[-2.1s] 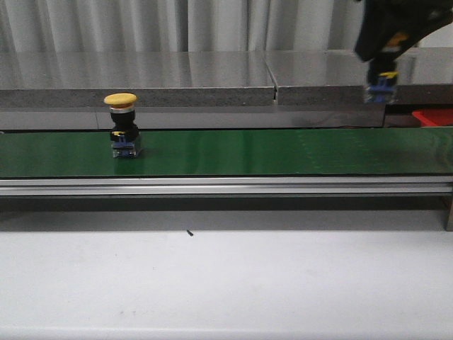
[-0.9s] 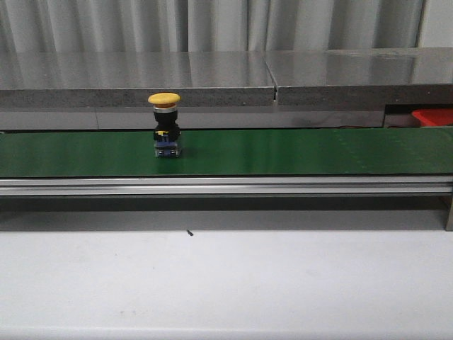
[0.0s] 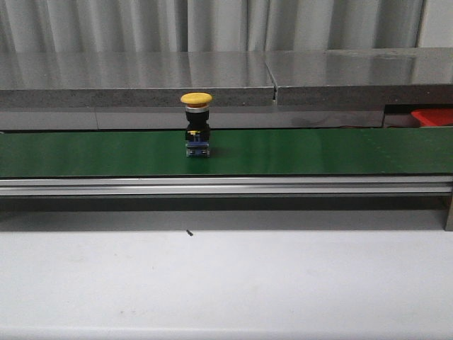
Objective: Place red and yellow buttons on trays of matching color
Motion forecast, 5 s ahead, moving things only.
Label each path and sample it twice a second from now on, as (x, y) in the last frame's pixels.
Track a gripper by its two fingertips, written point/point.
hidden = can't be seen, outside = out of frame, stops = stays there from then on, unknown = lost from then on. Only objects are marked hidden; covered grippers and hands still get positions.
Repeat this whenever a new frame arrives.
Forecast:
yellow push button: (197, 125) (219, 125) (238, 124) (255, 124) (272, 122) (284, 116) (296, 110) hidden hidden hidden hidden
robot's right gripper: outside outside outside (330, 79)/(366, 74) (285, 97)/(318, 94) (274, 112)/(300, 109) (278, 111)/(297, 109) (403, 25)/(426, 29) outside stops

